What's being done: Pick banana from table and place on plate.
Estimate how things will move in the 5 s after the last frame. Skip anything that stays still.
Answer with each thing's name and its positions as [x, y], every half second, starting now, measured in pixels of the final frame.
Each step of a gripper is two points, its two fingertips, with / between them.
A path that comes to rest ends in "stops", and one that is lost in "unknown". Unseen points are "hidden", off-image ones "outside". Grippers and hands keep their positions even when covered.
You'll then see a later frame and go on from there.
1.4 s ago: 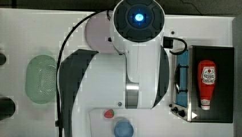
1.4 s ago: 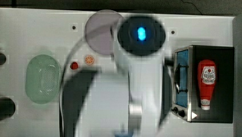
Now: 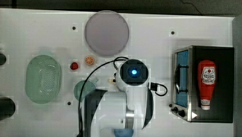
gripper: [133, 98]/[121, 82] [132, 91]/[122, 77] [130, 86]/[121, 73] [124, 93]/[115, 82] [121, 85]/[115, 78] [122, 84]/[119, 79] [123, 84]/[119, 79] [123, 80]/[117, 73] [113, 53]/[109, 47] [112, 42]/[108, 37] [111, 37]/[107, 32]

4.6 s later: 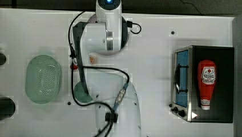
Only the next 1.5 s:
gripper: [112, 42]/[108, 37] [111, 37]/[106, 31] [111, 33]/[100, 21] [113, 36]/[101, 23]

